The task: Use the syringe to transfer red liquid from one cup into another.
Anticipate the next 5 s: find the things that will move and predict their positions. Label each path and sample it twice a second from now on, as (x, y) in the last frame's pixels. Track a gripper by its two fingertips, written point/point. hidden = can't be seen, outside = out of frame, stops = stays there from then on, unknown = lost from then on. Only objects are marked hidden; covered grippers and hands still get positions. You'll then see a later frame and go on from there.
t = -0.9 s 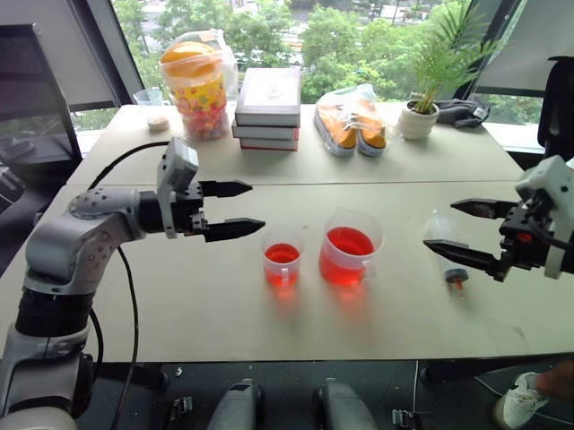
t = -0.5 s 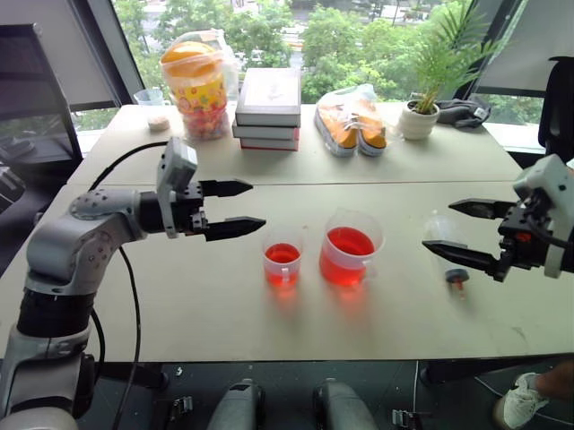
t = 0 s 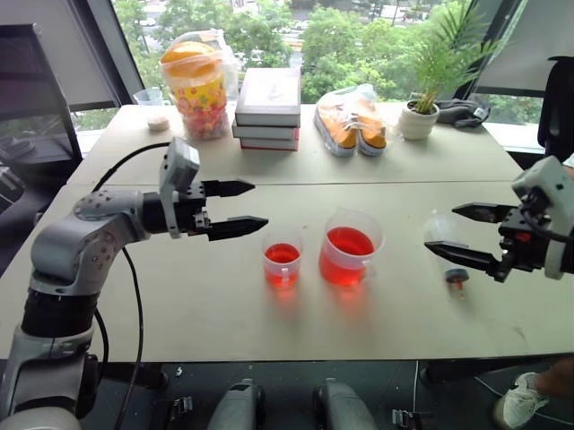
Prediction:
large clear plastic syringe: (448, 251) (448, 251) (448, 251) (450, 252) (432, 207) (384, 134) (357, 200) (355, 206) (352, 211) (356, 211) (358, 205)
left gripper: (269, 220)/(256, 186) (274, 221)/(262, 187) (283, 232)/(272, 196) (285, 235)/(273, 200) (288, 214)/(274, 181) (299, 195)/(286, 163) (316, 187)/(305, 153) (350, 195)/(341, 163) (375, 193)/(370, 173) (376, 177)/(373, 172) (378, 166)/(376, 161)
right gripper: (424, 244)/(451, 211) (430, 237)/(459, 216) (433, 247)/(448, 242) (426, 245)/(434, 238) (408, 202)/(423, 196) (361, 132)/(394, 118) (339, 194)/(371, 188) (337, 203)/(366, 194) (333, 209)/(362, 198) (337, 209)/(369, 200) (339, 207)/(370, 199)

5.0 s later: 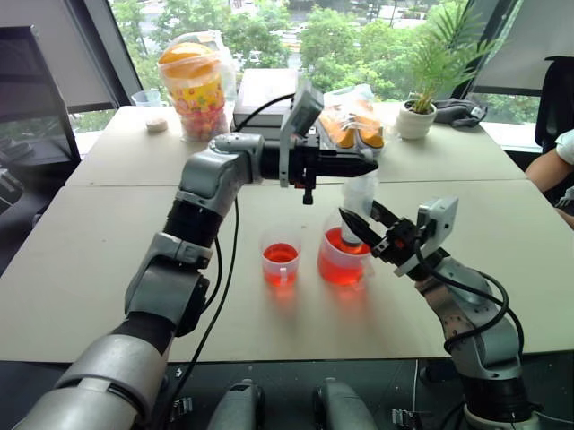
large clear plastic syringe: (358, 205) (356, 202) (357, 197) (361, 149) (305, 179) (281, 194) (282, 195) (278, 197) (277, 200) (286, 176) (317, 141)
left gripper: (378, 166)/(376, 161) (378, 162)/(375, 158) (366, 174)/(356, 134) (292, 150)/(279, 117) (265, 152)/(252, 121) (267, 148)/(257, 117) (288, 142)/(284, 130) (287, 146)/(284, 141) (284, 153)/(281, 147) (283, 171)/(278, 144) (264, 200)/(256, 168)
right gripper: (339, 207)/(370, 199) (337, 210)/(369, 200) (337, 205)/(369, 196) (335, 160)/(370, 146) (285, 191)/(314, 174) (264, 206)/(290, 188) (265, 206)/(291, 188) (261, 206)/(287, 187) (259, 204)/(286, 186) (267, 177)/(296, 163) (296, 142)/(328, 130)

